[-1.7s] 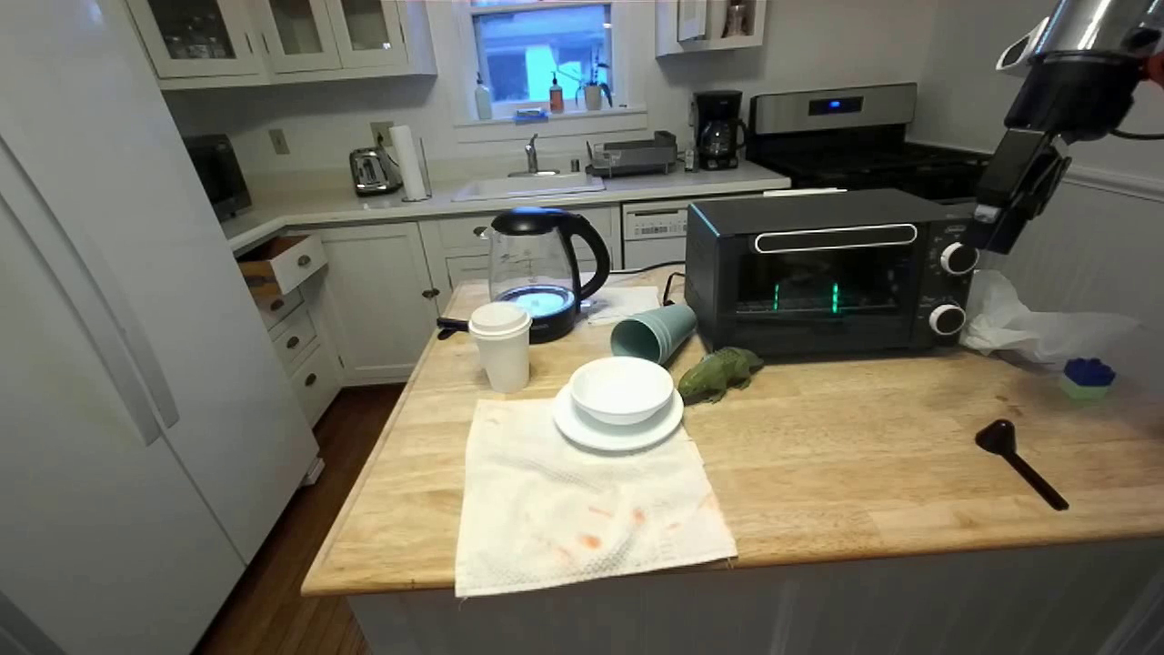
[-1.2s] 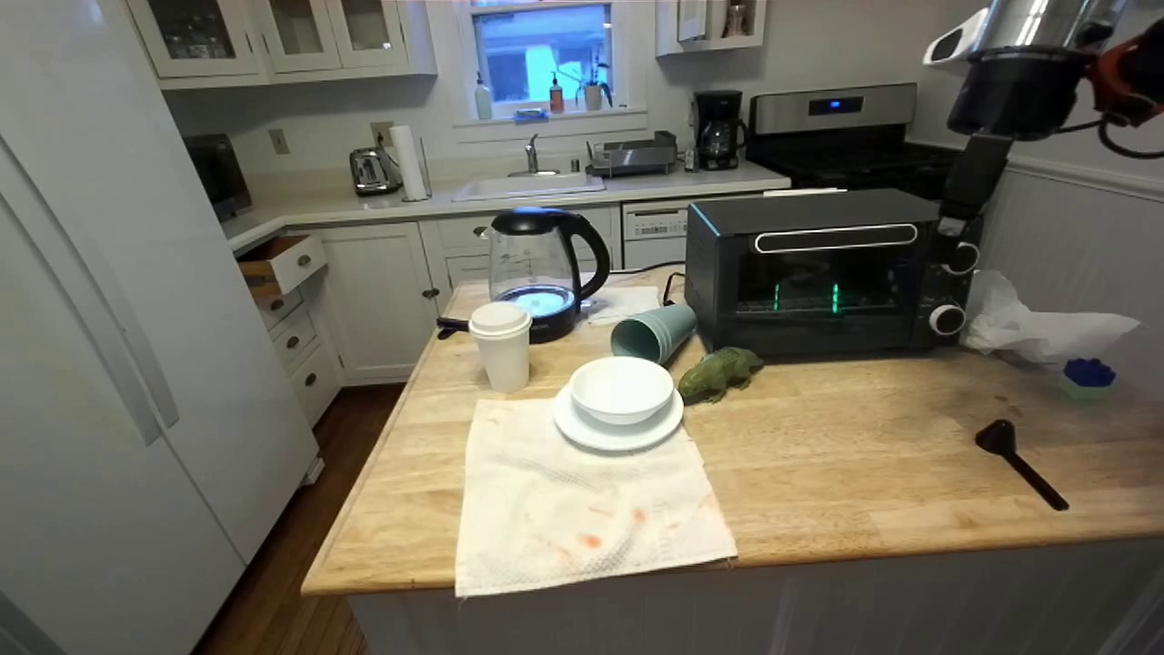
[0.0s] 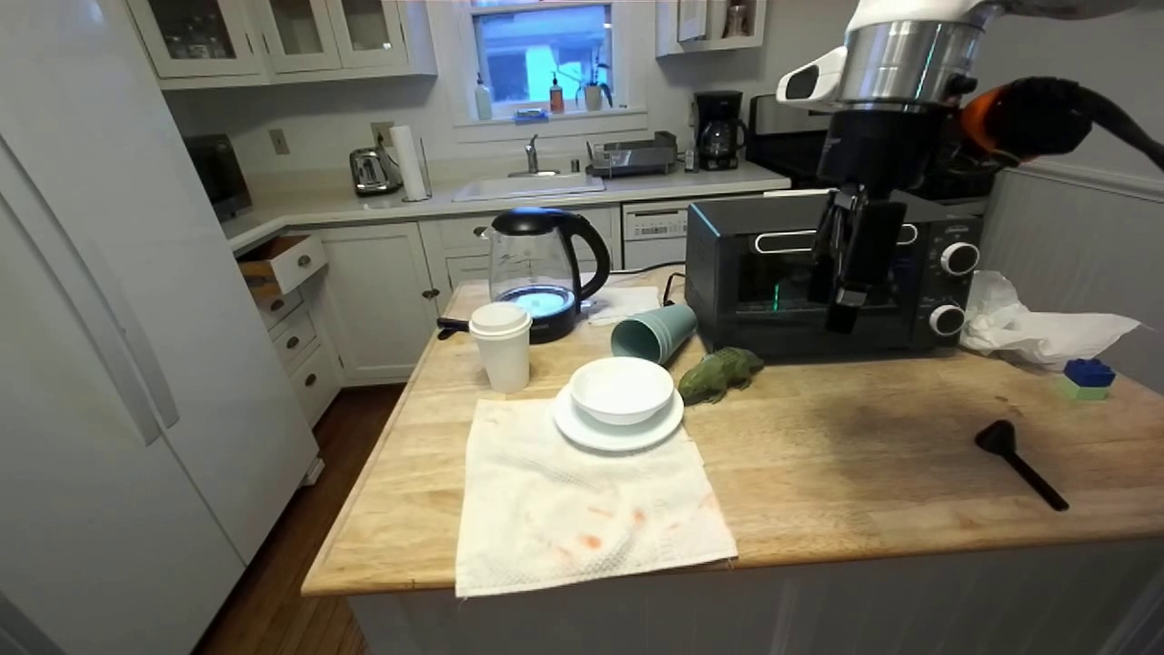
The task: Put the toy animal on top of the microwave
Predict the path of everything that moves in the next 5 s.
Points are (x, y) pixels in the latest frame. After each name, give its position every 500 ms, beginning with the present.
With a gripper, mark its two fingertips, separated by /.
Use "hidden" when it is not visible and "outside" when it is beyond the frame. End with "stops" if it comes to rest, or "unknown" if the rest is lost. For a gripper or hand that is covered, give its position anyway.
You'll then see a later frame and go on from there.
gripper: (819, 301)/(835, 329) (839, 306)/(818, 337) (817, 321)/(768, 333) (819, 327)/(755, 330) (821, 333)/(756, 333) (828, 336)/(758, 332) (838, 357)/(761, 351) (788, 380)/(713, 362) (761, 383)/(700, 355) (740, 383)/(687, 352) (733, 385)/(700, 365)

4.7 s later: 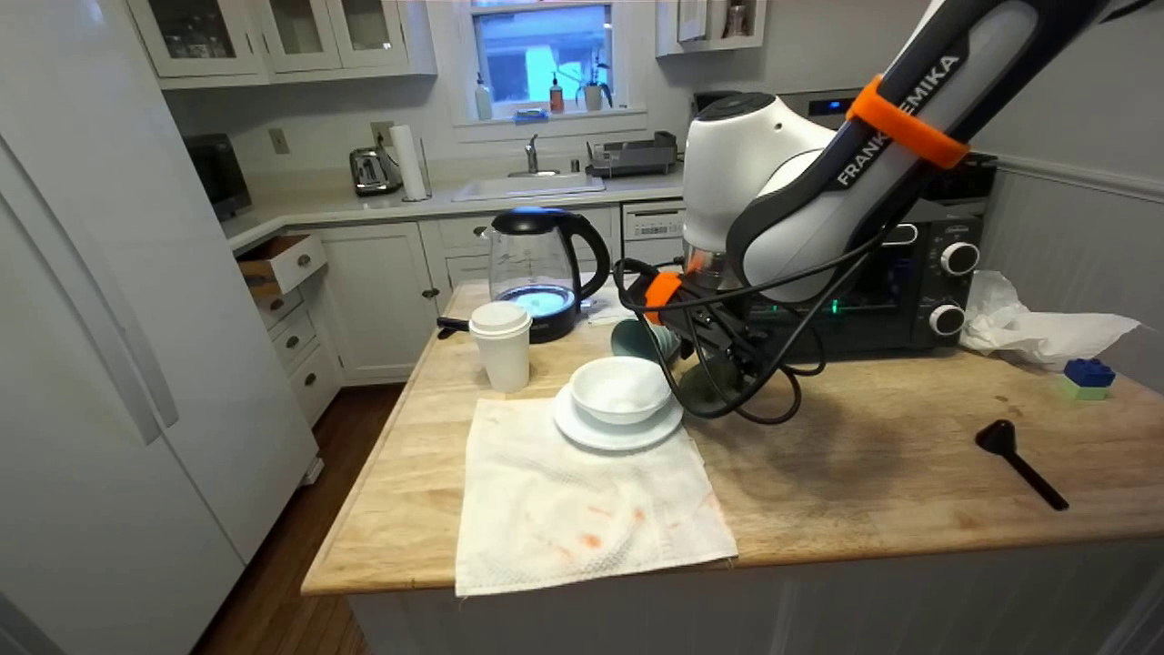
green toy animal: (717, 377) (720, 377) (740, 356) (764, 297) (754, 236) (736, 184) (729, 182) (722, 183) (722, 191) (726, 193) (733, 193)
gripper: (739, 384)/(689, 354) (731, 384)/(706, 368) (768, 360)/(736, 349) (800, 305)/(755, 301) (779, 245)/(732, 240) (754, 190)/(714, 184) (744, 189)/(706, 182) (737, 185)/(702, 179) (739, 194)/(707, 194) (744, 195)/(712, 195) (771, 176)/(712, 174)

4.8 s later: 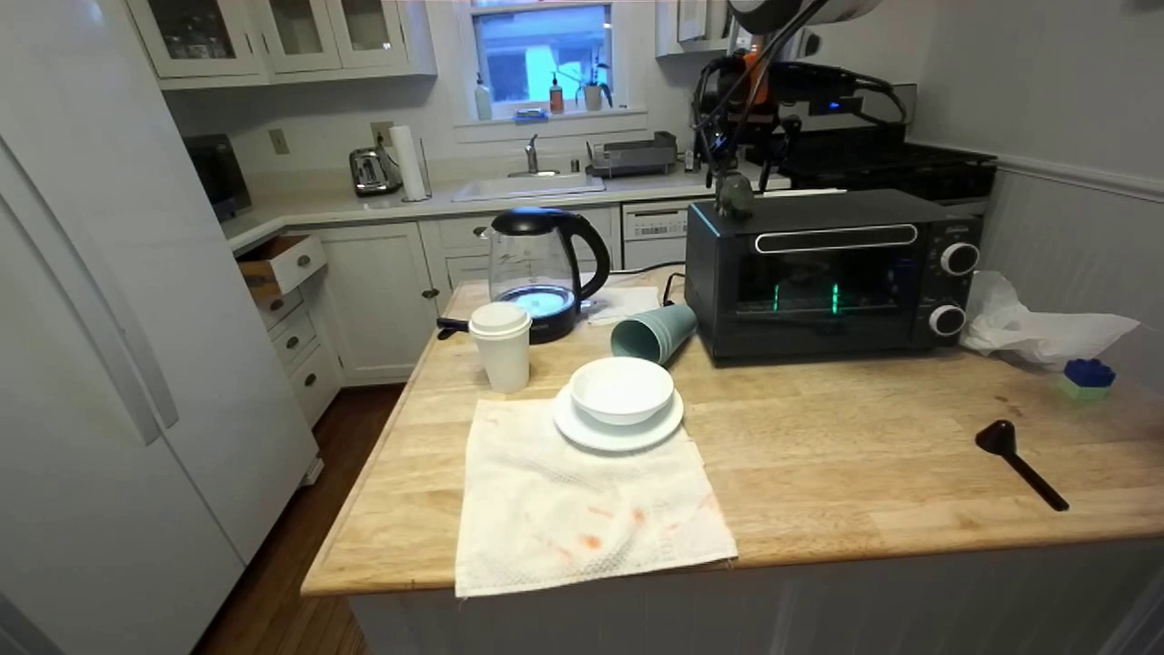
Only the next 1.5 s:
gripper: (761, 185)/(712, 183) (783, 147)/(720, 144) (862, 93)/(787, 91) (985, 84)/(903, 70)

